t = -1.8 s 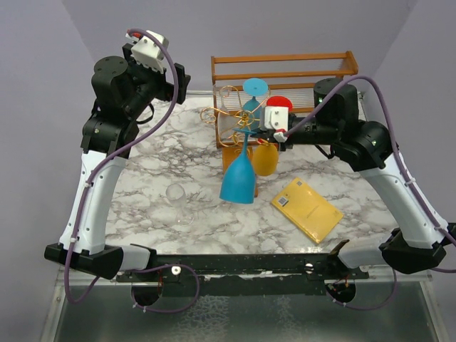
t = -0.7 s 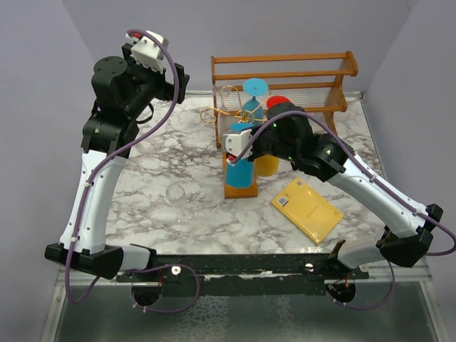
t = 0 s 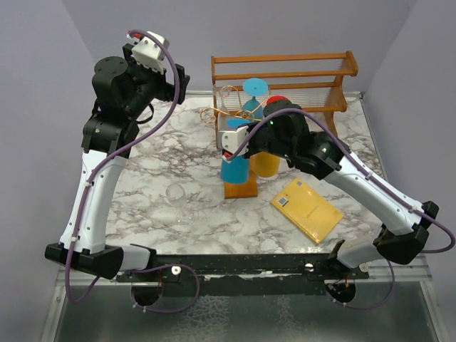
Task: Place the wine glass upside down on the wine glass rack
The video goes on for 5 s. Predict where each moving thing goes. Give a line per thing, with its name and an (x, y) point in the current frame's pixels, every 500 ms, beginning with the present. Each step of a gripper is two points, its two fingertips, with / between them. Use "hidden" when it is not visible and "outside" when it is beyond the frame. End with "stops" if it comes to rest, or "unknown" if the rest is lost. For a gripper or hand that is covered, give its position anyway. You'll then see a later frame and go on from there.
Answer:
blue wine glass: (235, 155) (229, 156) (223, 158) (222, 165) (229, 165) (234, 163) (236, 158) (234, 155) stops
robot's left gripper: (159, 63)/(189, 76) (159, 64)/(189, 77) (160, 64)/(189, 78) (160, 65)/(189, 78) (160, 65)/(189, 78) (161, 67)/(190, 81) (162, 70)/(190, 84) (162, 88)/(188, 105) (162, 117)/(181, 141) (169, 158)/(178, 179) (170, 172)/(176, 189)
robot's right gripper: (242, 127)/(242, 126) (235, 126)/(235, 125) (229, 129)/(229, 127) (227, 136)/(227, 134) (235, 137)/(235, 136) (238, 140)/(238, 137) (241, 144)/(240, 136) (246, 150)/(245, 136) (249, 151)/(250, 129) (263, 133)/(271, 106) (264, 129)/(273, 102)

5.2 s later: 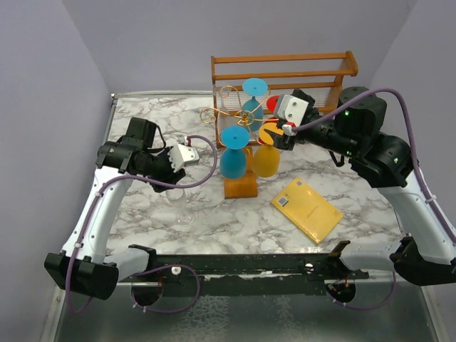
clear wine glass: (180, 202) (180, 202) (162, 167) (154, 106) (173, 54) (223, 72) (231, 79) (233, 83) (240, 87) (233, 94) (225, 102)
robot's left gripper: (173, 176)/(176, 187) (178, 185)/(178, 186) (164, 161)/(164, 162) (142, 99)/(143, 99) (153, 51)/(154, 51) (194, 63)/(194, 64) (202, 68)/(202, 69) (204, 72)/(205, 73) (197, 76)/(204, 83) (153, 63)/(177, 77) (111, 62)/(150, 71)
robot's right gripper: (264, 128)/(275, 101) (265, 127)/(275, 101) (274, 108)/(290, 85) (273, 94)/(294, 75) (269, 88)/(290, 73) (268, 82)/(285, 74) (269, 81)/(275, 78) (273, 80)/(275, 80) (284, 73)/(285, 73) (291, 58)/(293, 57) (266, 74)/(267, 73)

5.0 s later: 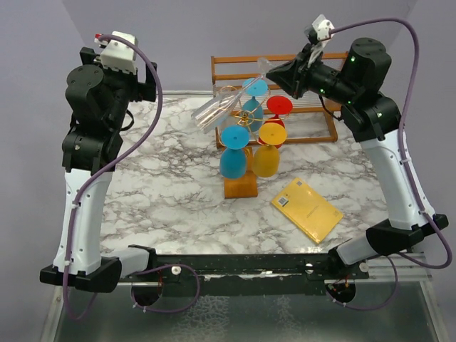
clear wine glass: (225, 102) (192, 145) (190, 151) (200, 145) (207, 140) (206, 137) (205, 134) (201, 132) (198, 136) (197, 140) (198, 142)
robot's left gripper: (112, 62)/(150, 71) (97, 62)/(135, 64) (102, 61)/(139, 63) (103, 61)/(140, 64) (105, 62)/(142, 65) stops
robot's right gripper: (267, 74)/(268, 72) (220, 106)/(221, 104) (208, 119)/(208, 116) (216, 114)/(217, 112) (220, 111)/(221, 110) (217, 110)/(218, 108) (214, 109)/(215, 107) (210, 107)/(211, 105) (206, 111)/(206, 109) (203, 116)/(203, 114) (204, 118)/(205, 116)

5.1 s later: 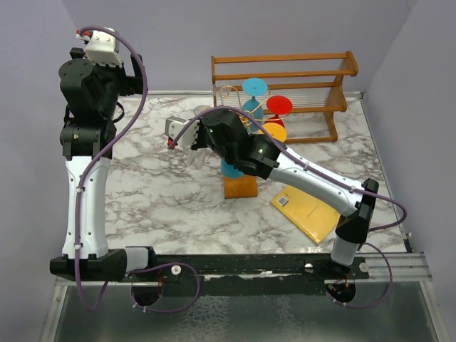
clear wine glass: (198, 142) (200, 142) (201, 142) (202, 142) (205, 142) (209, 142) (212, 142) (211, 140) stops
robot's left gripper: (107, 62)/(143, 66) (107, 62)/(143, 66) (107, 62)/(143, 66) (108, 61)/(144, 66) (108, 61)/(144, 65) (108, 60)/(144, 65) (108, 60)/(144, 65) (110, 60)/(146, 65) (121, 65)/(155, 71) (131, 78)/(162, 83) (123, 84)/(155, 88)
robot's right gripper: (204, 118)/(205, 117) (206, 119)/(206, 117) (207, 120)/(207, 118) (209, 119)/(210, 117) (211, 120)/(211, 117) (212, 121)/(213, 116) (211, 125)/(212, 118) (203, 131)/(206, 120) (229, 99)/(236, 87) (324, 97)/(352, 84) (329, 96)/(364, 87)

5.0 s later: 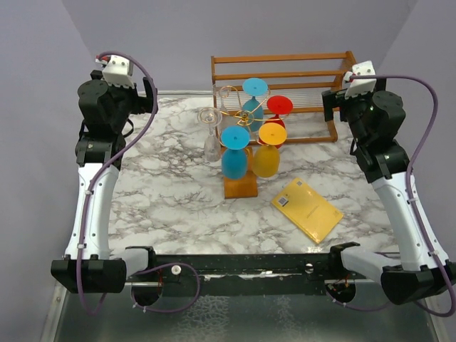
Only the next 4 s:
robot's left gripper: (124, 84)/(156, 88) (125, 90)/(156, 94) (128, 100)/(159, 106) (115, 104)/(149, 109) (114, 110)/(148, 115) (111, 114)/(146, 119) (108, 118)/(144, 122) stops
robot's right gripper: (329, 96)/(364, 87) (337, 99)/(373, 91) (337, 100)/(373, 94) (352, 106)/(393, 100) (347, 113)/(384, 108) (343, 116)/(379, 108) (343, 121)/(380, 111) (343, 124)/(380, 113) (340, 124)/(375, 113)

